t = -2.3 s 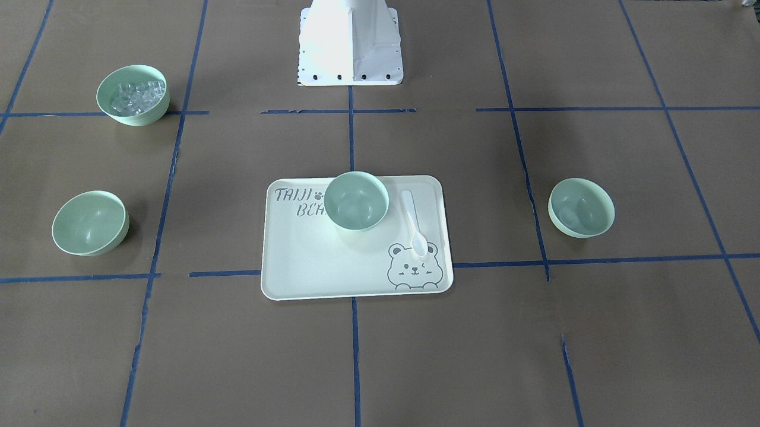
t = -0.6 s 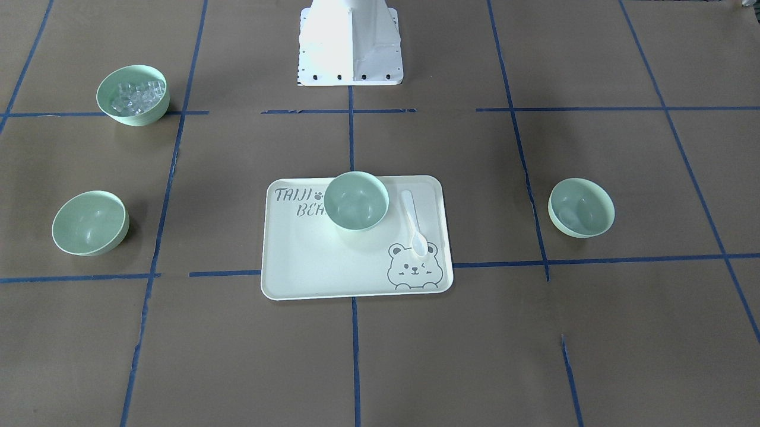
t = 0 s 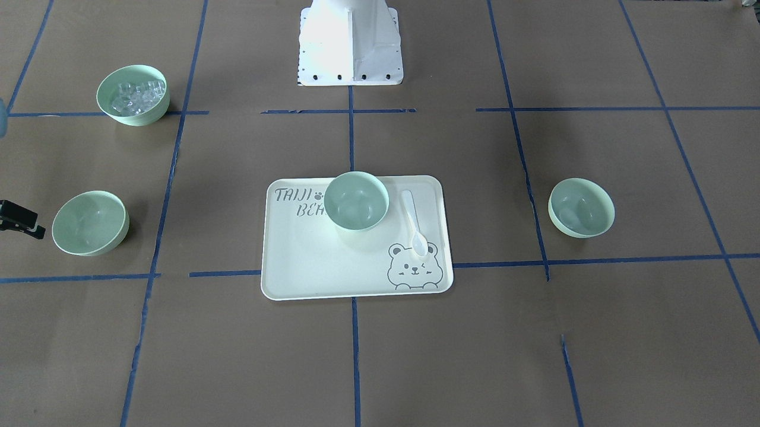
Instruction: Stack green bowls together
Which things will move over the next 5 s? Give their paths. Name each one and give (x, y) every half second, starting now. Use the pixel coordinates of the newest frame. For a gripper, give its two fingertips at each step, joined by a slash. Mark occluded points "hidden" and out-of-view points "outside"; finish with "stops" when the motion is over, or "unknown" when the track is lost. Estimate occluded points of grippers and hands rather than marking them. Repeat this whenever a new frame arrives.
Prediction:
empty green bowl: (90, 223) (93, 220) (96, 217) (99, 214) (216, 199) (313, 188) (353, 188) (357, 193) stops
robot's left gripper: outside outside outside outside outside outside (745, 173)/(700, 163) (708, 174)/(666, 166) (677, 176)/(638, 171) (642, 183)/(603, 181) (625, 192)/(586, 193)
robot's right gripper: (47, 236)/(3, 242) (69, 230)/(29, 235) (74, 229)/(53, 232) (72, 222)/(70, 222) (177, 207)/(175, 207) (303, 184)/(302, 184) (327, 187)/(325, 187) (329, 190)/(328, 190) (329, 191)/(326, 191) (340, 191)/(310, 188) (269, 194)/(229, 187)

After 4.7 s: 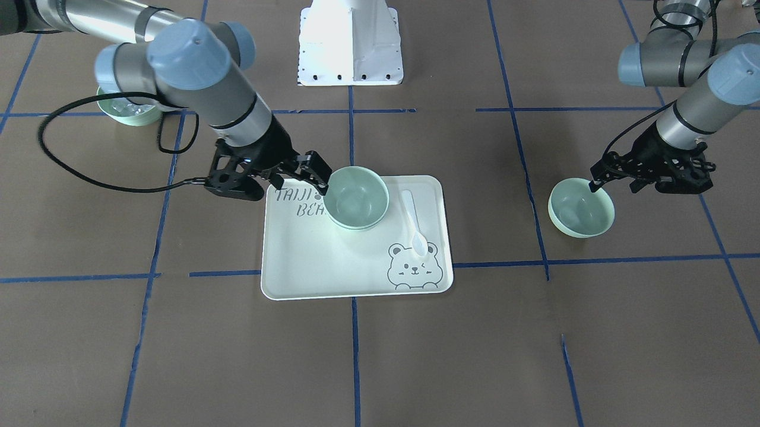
empty green bowl: (581, 208) (581, 208) (579, 208) (563, 208) (494, 204) (426, 200) (361, 196) stops
robot's left gripper: (633, 186)/(594, 185) (625, 195)/(587, 197) (621, 206)/(592, 208) (596, 206)/(593, 206) (501, 207)/(499, 207) (409, 198)/(407, 198) (393, 193)/(391, 194) (388, 189)/(385, 189) (390, 188)/(384, 189) (413, 184)/(379, 185) (553, 195)/(506, 189)
robot's right gripper: (323, 191)/(286, 187) (255, 195)/(215, 189) (245, 197)/(205, 191) (234, 202)/(195, 194) (186, 212)/(144, 208) (152, 218)/(109, 215) (143, 218)/(99, 217) (143, 219)/(100, 217) (143, 219)/(100, 217) (138, 219)/(94, 217) (49, 232)/(1, 234)

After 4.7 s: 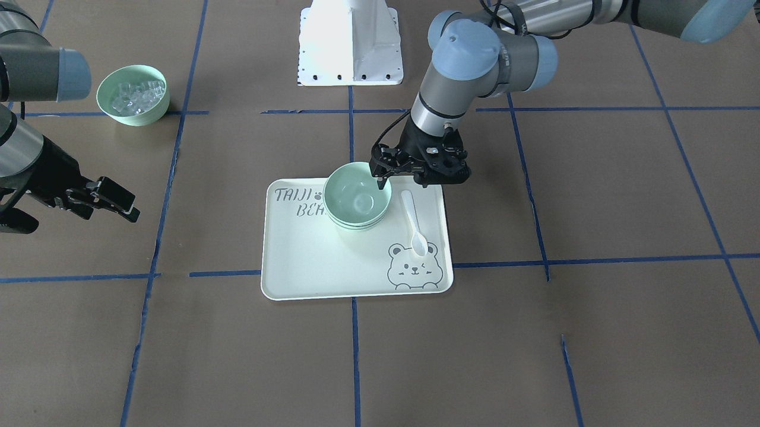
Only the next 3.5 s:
robot's left gripper: (447, 183)/(404, 182) (621, 200)/(571, 192) outside/(755, 185) outside outside outside outside outside
robot's right gripper: (118, 221)/(74, 219) (8, 239)/outside outside outside outside outside stops

